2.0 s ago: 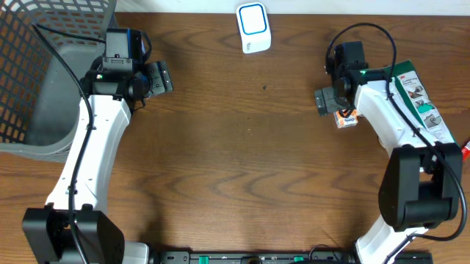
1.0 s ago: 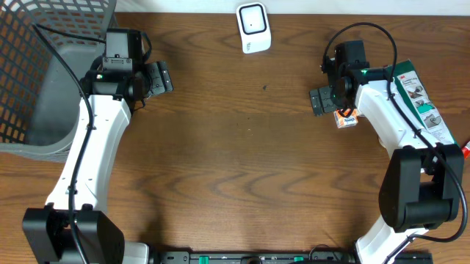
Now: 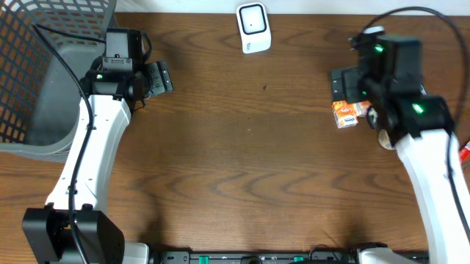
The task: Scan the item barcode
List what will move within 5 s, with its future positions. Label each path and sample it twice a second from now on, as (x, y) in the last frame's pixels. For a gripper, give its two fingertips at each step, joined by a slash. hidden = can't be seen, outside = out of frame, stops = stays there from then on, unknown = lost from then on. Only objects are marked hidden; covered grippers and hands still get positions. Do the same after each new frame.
robot's left gripper: (133, 85)/(164, 76) (133, 85)/(164, 76) (133, 85)/(164, 76) (133, 85)/(164, 76) (133, 85)/(164, 76) (133, 85)/(164, 76) (133, 85)/(164, 76) (133, 85)/(164, 76) (133, 85)/(164, 76) (132, 85)/(164, 76) (102, 72)/(141, 62)
robot's right gripper: (336, 73)/(380, 64) (365, 80)/(421, 72) (389, 142)/(454, 135) (379, 162)/(438, 161) (382, 145)/(444, 145) (354, 142)/(403, 138) (339, 150)/(379, 148) stops

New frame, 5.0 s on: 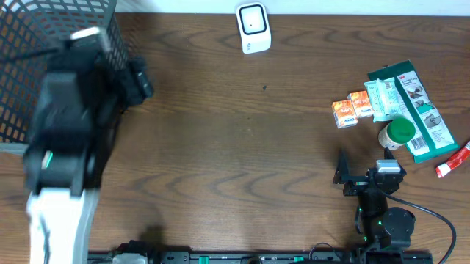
robot's left gripper: (102, 72)/(141, 62) (53, 136)/(103, 127) (62, 199)/(108, 192) (46, 191)/(93, 189) (49, 154)/(95, 154) (87, 141)/(124, 138) (113, 148)/(144, 141) (120, 152)/(152, 148) (122, 151)/(156, 149) stops

